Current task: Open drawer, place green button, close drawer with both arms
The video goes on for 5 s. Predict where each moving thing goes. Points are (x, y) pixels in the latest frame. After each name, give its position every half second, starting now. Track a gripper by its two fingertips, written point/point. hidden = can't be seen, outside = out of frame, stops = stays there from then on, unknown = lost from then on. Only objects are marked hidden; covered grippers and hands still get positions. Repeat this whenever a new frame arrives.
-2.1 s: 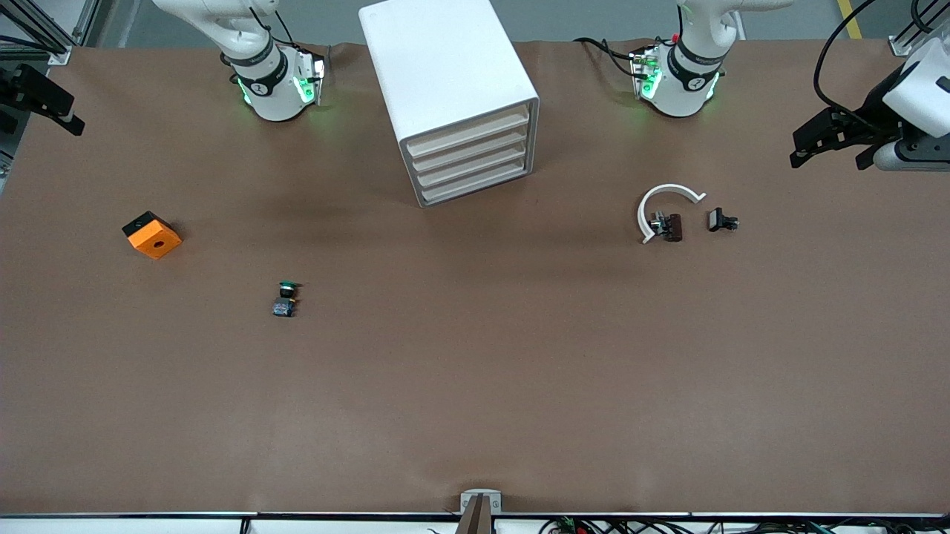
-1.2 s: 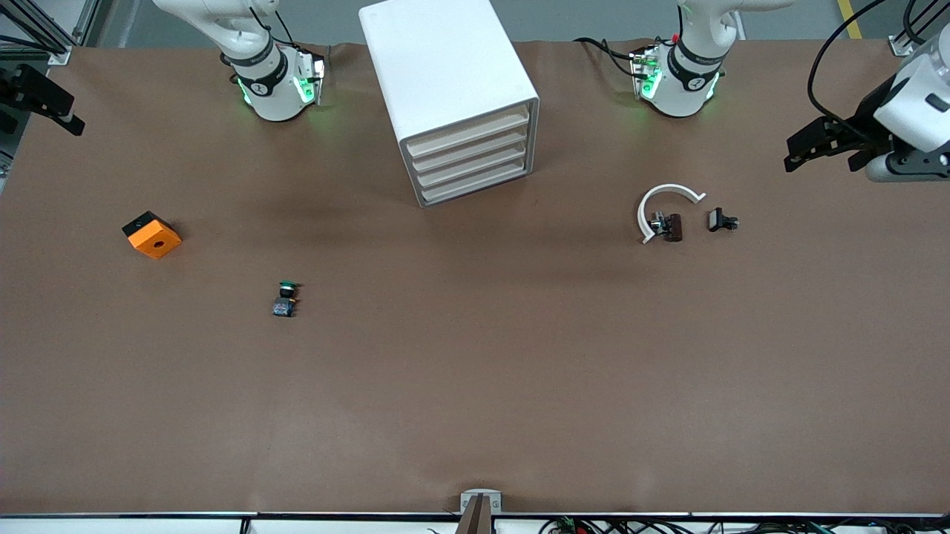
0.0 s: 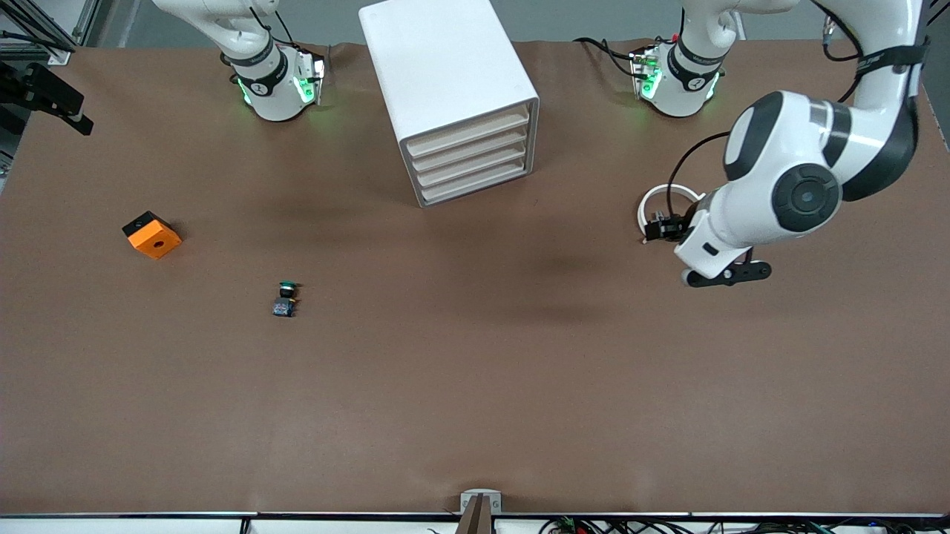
robot's left gripper: (654, 234)/(702, 227) (605, 248)/(646, 230) (559, 259)/(591, 228) (539, 257)/(558, 219) (525, 225)/(533, 187) (520, 213)/(523, 181) (516, 192)/(518, 164) (517, 178)/(517, 163) (512, 164)/(512, 149) (510, 157)/(511, 149) (511, 156)/(510, 152)
robot's right gripper: (25, 130)/(89, 130) (18, 128)/(83, 129) (39, 147)/(101, 147) (81, 197)/(136, 197) (121, 235)/(170, 240) (176, 263)/(220, 267) (231, 285)/(272, 291) (248, 307)/(285, 314) (259, 306)/(294, 314) (264, 304)/(299, 312) (267, 304)/(297, 310)

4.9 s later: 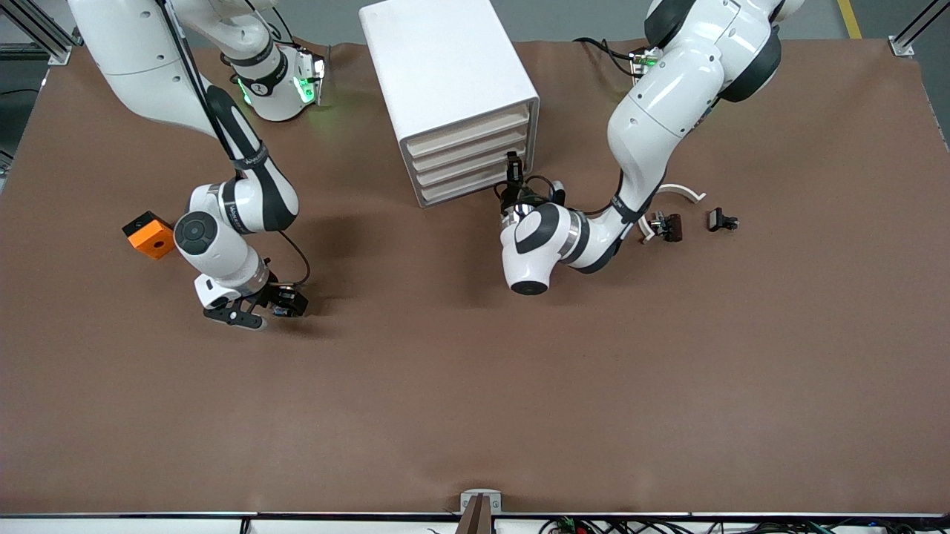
green button: (285, 300) (285, 300) (281, 296) (293, 283) (341, 259) (397, 232) (440, 202) (456, 199) (472, 196) (485, 192) (488, 188)
white drawer: (466, 150) (466, 151) (470, 161) (473, 170) (476, 178) (478, 185) stops
robot's left gripper: (511, 156)/(510, 152) (511, 158)/(511, 153) (518, 173)/(517, 169) (519, 187)/(519, 183) (523, 200)/(523, 196) (522, 218)/(522, 213) (523, 225)/(522, 218) (532, 242)/(530, 214) (542, 255)/(549, 219) (545, 265)/(567, 229) (547, 294)/(578, 266)
robot's right gripper: (265, 304)/(299, 312) (276, 304)/(292, 307) (274, 301)/(289, 304) (274, 291)/(291, 297) (340, 258)/(356, 267) (390, 231)/(405, 242) (427, 203)/(442, 214) (456, 190)/(471, 199) (466, 199)/(480, 208) (468, 198)/(483, 206) (471, 194)/(485, 203)

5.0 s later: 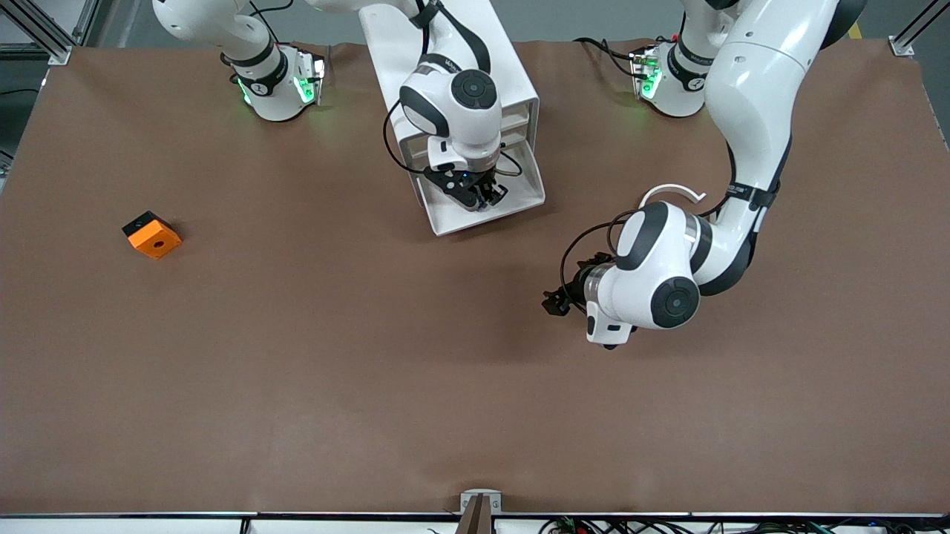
green button: (488, 188) (490, 185) (489, 187) (486, 190) (479, 191) (479, 191) (479, 191) (477, 189) (474, 185) (470, 172) hidden
white drawer: (478, 185) (478, 185) (478, 185) (478, 185) (478, 185) (478, 185) (478, 185) (477, 183) (475, 179) (471, 168) (467, 154)
robot's left gripper: (548, 295)/(578, 266) (548, 299)/(583, 274) (547, 295)/(586, 278) (531, 282)/(572, 269) (511, 270)/(551, 261) (495, 265)/(535, 257) (486, 250)/(523, 241) (474, 236)/(511, 225) (471, 225)/(506, 211) (467, 212)/(501, 196) (459, 198)/(492, 182)
robot's right gripper: (471, 194)/(485, 203) (474, 190)/(487, 199) (472, 191)/(485, 201) (464, 186)/(489, 205) (442, 184)/(476, 208) (371, 202)/(414, 223) (230, 230)/(282, 243) (100, 242)/(155, 242) (45, 229)/(102, 228) (6, 212)/(68, 214) outside/(33, 175)

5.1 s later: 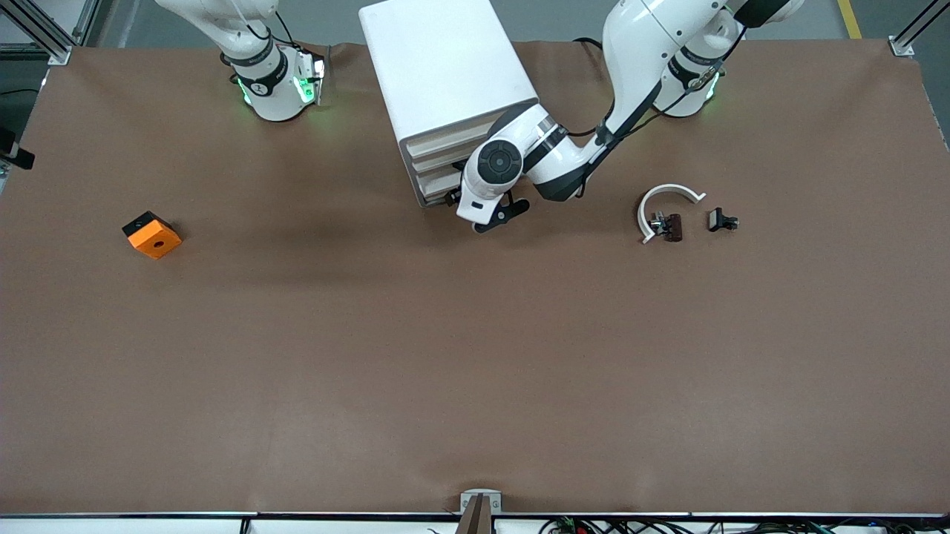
robot's left gripper: (457, 197)/(490, 180) (456, 190)/(488, 172) (455, 189)/(487, 171) (461, 215)/(493, 195) (525, 255)/(562, 235) (610, 245)/(656, 236) (706, 212)/(758, 215) (753, 191)/(807, 196) (763, 190)/(819, 196) (773, 200)/(831, 205) (786, 201)/(847, 204)
robot's right gripper: outside/(32, 164) outside/(60, 152) (9, 151)/(75, 149) (9, 143)/(73, 144) (2, 142)/(65, 145) stops

